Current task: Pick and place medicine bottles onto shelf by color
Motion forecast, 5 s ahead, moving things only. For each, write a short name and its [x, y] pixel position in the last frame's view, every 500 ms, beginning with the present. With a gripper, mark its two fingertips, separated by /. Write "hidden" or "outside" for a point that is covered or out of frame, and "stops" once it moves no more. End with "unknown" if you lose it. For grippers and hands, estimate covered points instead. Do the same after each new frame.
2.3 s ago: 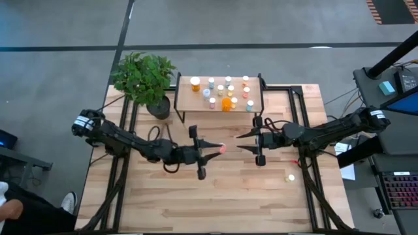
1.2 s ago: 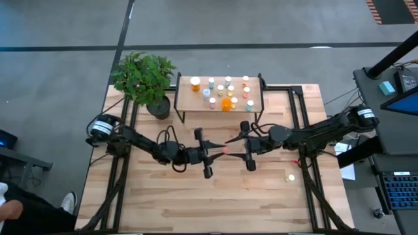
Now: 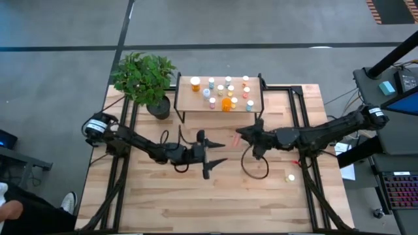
pink medicine bottle with white cap: [236, 139] [232, 140] [227, 141] [223, 143] [223, 145] [219, 153] [214, 151] stops
robot's left gripper: [225, 146]/[227, 158] [223, 138]/[226, 148] [225, 139]/[228, 149] [227, 142]/[228, 147] [227, 143]/[228, 146] [223, 150]/[224, 154] [217, 146]/[218, 150] stops
robot's right gripper: [236, 134]/[235, 131] [230, 136]/[228, 138] [224, 137]/[223, 140] [221, 139]/[219, 142] [221, 138]/[219, 141] [234, 121]/[234, 118] [235, 152]/[235, 150] [214, 148]/[214, 148] [211, 149]/[211, 149] [209, 152]/[209, 152] [217, 147]/[216, 145]

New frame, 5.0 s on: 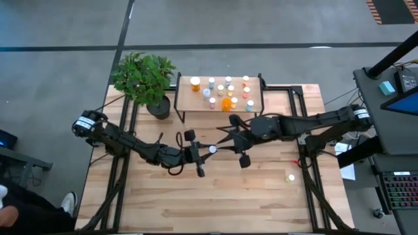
pink medicine bottle with white cap: [213, 151] [212, 150] [213, 146] [213, 139] [209, 114] [198, 103] [194, 100] stops
robot's left gripper: [216, 146]/[217, 150] [215, 146]/[217, 149] [215, 145]/[217, 149] [213, 142]/[215, 150] [190, 123]/[194, 135] [179, 116]/[184, 127] [174, 114]/[180, 125] [175, 114]/[180, 125] [176, 116]/[181, 127] [175, 165]/[171, 172] [164, 157]/[164, 158]
robot's right gripper: [218, 147]/[217, 144] [214, 152]/[213, 144] [211, 152]/[210, 145] [211, 147]/[210, 142] [208, 112]/[208, 107] [193, 102]/[194, 98] [192, 99]/[193, 95] [193, 101]/[194, 96] [202, 100]/[203, 93] [240, 150]/[238, 143] [258, 139]/[258, 132]

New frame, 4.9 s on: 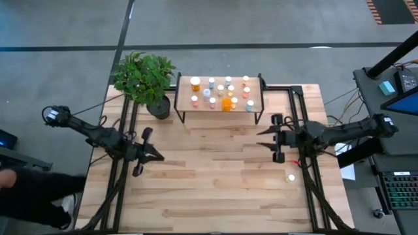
robot's left gripper: [164, 161]/[164, 161] [155, 151]/[155, 151] [154, 149]/[154, 149] stops
robot's right gripper: [256, 143]/[255, 136] [265, 137]/[264, 130] [289, 165]/[290, 161] [294, 176]/[299, 171] [288, 182]/[293, 176] [289, 183]/[294, 177] [290, 182]/[293, 179] [271, 180]/[272, 175] [264, 124]/[263, 119] [270, 94]/[267, 90] [261, 91]/[258, 88]

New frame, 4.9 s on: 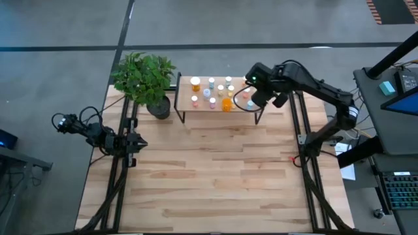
robot's left gripper: [151, 147]/[151, 147] [151, 147]/[151, 147] [151, 147]/[151, 147] [151, 147]/[151, 147] [150, 143]/[150, 143] [161, 144]/[161, 144] stops
robot's right gripper: [261, 91]/[258, 87] [259, 95]/[256, 92] [257, 95]/[254, 91] [259, 93]/[255, 88] [257, 108]/[256, 104] [254, 141]/[254, 141] [261, 122]/[261, 122] [260, 134]/[260, 133] [263, 142]/[262, 140] stops

